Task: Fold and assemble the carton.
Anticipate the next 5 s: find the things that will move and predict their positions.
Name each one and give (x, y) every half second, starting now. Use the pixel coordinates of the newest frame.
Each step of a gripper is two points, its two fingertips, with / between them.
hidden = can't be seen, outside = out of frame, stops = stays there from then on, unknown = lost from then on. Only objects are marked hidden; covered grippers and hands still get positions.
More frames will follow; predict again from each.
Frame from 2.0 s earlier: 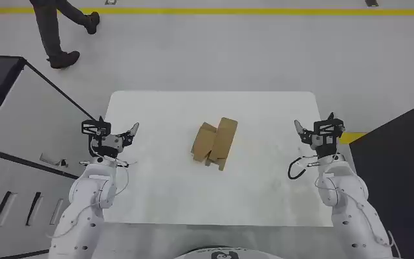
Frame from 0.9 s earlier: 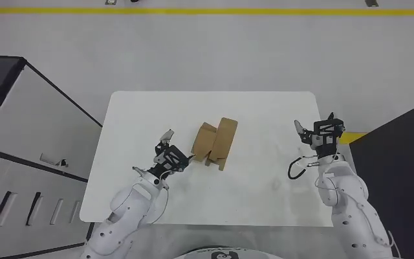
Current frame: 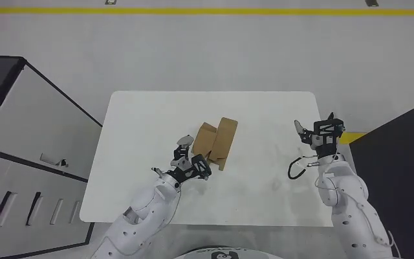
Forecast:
brown cardboard carton: (215, 143) (215, 143) (215, 143) (215, 143) (215, 143) (216, 142) (217, 142) (220, 141) (223, 141) (227, 145) (234, 154)
robot's left gripper: (186, 135)/(204, 163) (188, 136)/(202, 163) (191, 139)/(196, 164) (198, 142)/(201, 166) (199, 143)/(201, 162) (200, 146)/(201, 159) (201, 149)/(202, 151) (206, 141)/(206, 141) (211, 140)/(211, 140) (216, 143)/(216, 143) (218, 147)/(218, 147)
robot's right gripper: (291, 122)/(334, 116) (291, 122)/(334, 116) (291, 122)/(334, 116) (291, 122)/(334, 116) (291, 122)/(334, 116) (291, 122)/(334, 116) (291, 122)/(334, 116) (291, 122)/(334, 116) (291, 122)/(334, 116) (280, 144)/(307, 120) (278, 153)/(299, 127)

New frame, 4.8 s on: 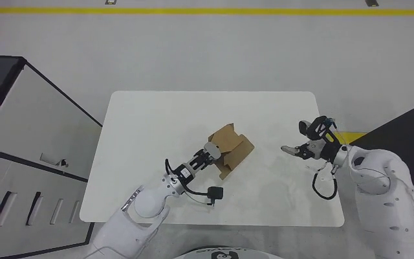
brown cardboard carton: (231, 149) (237, 163) (242, 167) (246, 168) (248, 168) (250, 169) (251, 170) (253, 170) (254, 170) (256, 165) (257, 155)
robot's left gripper: (218, 146)/(218, 147) (225, 157)/(225, 157) (226, 161)/(226, 161) (230, 163)/(230, 164) (230, 162)/(230, 162) (230, 161)/(230, 161) (229, 163)/(229, 163) (230, 167)/(230, 167) (230, 166)/(230, 166) (227, 159)/(228, 165) (212, 154)/(216, 162)
robot's right gripper: (280, 151)/(301, 124) (272, 152)/(282, 132) (273, 151)/(274, 140) (281, 144)/(264, 152) (274, 147)/(259, 155) (262, 152)/(254, 158) (254, 160)/(252, 162) (254, 160)/(251, 162) (252, 163)/(252, 164) (254, 160)/(254, 161) (262, 147)/(262, 147)

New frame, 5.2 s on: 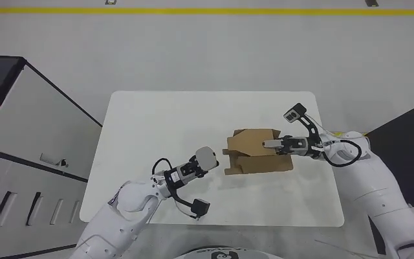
brown cardboard carton: (258, 152) (262, 143) (257, 138) (256, 136) (255, 135) (254, 134) (254, 137) (253, 139) stops
robot's left gripper: (212, 154)/(217, 163) (214, 158)/(220, 165) (215, 157)/(220, 164) (221, 154)/(223, 166) (219, 141)/(221, 167) (212, 130)/(220, 168) (212, 130)/(225, 175) (219, 132)/(231, 179) (222, 135)/(234, 181) (233, 150)/(238, 174) (238, 155)/(242, 181)
robot's right gripper: (262, 146)/(261, 146) (269, 137)/(269, 137) (264, 132)/(264, 132) (260, 131)/(260, 131) (258, 131)/(258, 131) (258, 131)/(258, 131) (257, 134)/(257, 134) (256, 137)/(256, 136) (254, 135)/(254, 135) (253, 134)/(253, 134) (250, 135)/(250, 135)

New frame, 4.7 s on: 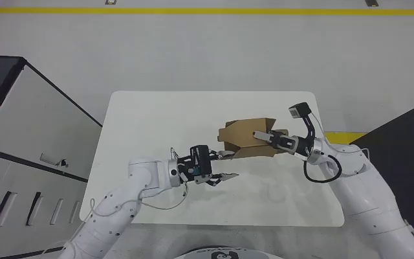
brown cardboard carton: (252, 139) (251, 139) (250, 140) (253, 142) (256, 144) (257, 146) (255, 157) (258, 157) (259, 159) (261, 162) (262, 163)
robot's left gripper: (234, 151)/(238, 176) (240, 156)/(244, 182) (242, 153)/(245, 179) (236, 147)/(241, 174) (234, 146)/(239, 173) (233, 146)/(239, 174) (233, 147)/(239, 175) (233, 147)/(238, 176) (235, 149)/(240, 179) (234, 149)/(240, 181) (237, 153)/(241, 185)
robot's right gripper: (252, 134)/(252, 134) (249, 135)/(249, 135) (248, 137)/(248, 137) (257, 134)/(257, 134) (260, 141)/(259, 141) (263, 141)/(263, 141) (258, 149)/(257, 149) (258, 151)/(257, 151) (257, 152)/(252, 153) (255, 155)/(255, 155) (256, 155)/(256, 155)

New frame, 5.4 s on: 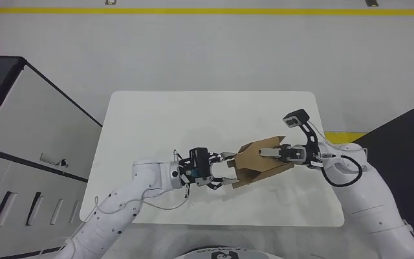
robot's left gripper: (236, 153)/(240, 182) (235, 152)/(240, 182) (236, 154)/(240, 183) (240, 156)/(244, 186) (246, 160)/(248, 192) (250, 160)/(252, 192) (241, 154)/(245, 183) (241, 156)/(244, 178) (243, 158)/(245, 170) (241, 156)/(241, 156) (238, 150)/(238, 151)
robot's right gripper: (257, 153)/(257, 153) (258, 153)/(258, 153) (258, 152)/(258, 152) (256, 152)/(255, 152) (250, 154)/(250, 154) (249, 157)/(249, 157) (255, 154)/(255, 153) (254, 157)/(253, 157) (253, 158)/(253, 158) (252, 161)/(251, 161) (251, 164)/(251, 164)

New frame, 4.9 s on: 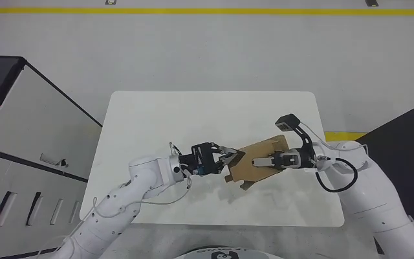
brown cardboard carton: (257, 162) (256, 162) (255, 166) (254, 169) (256, 168) (260, 162) (262, 158) (264, 155) (267, 154) stops
robot's left gripper: (238, 151)/(238, 151) (239, 150)/(239, 150) (236, 146)/(236, 146) (238, 151)/(238, 151) (234, 147)/(234, 148) (224, 145)/(224, 146) (216, 142)/(216, 143) (229, 150)/(229, 150) (242, 155)/(242, 155) (251, 158)/(251, 158) (255, 160)/(255, 160)
robot's right gripper: (251, 163)/(251, 163) (250, 165)/(250, 165) (250, 167)/(250, 166) (249, 173)/(248, 173) (252, 167)/(252, 167) (256, 160)/(256, 160) (272, 149)/(272, 149) (271, 147)/(271, 147) (266, 148)/(266, 148) (264, 148)/(264, 149) (262, 150)/(262, 150)

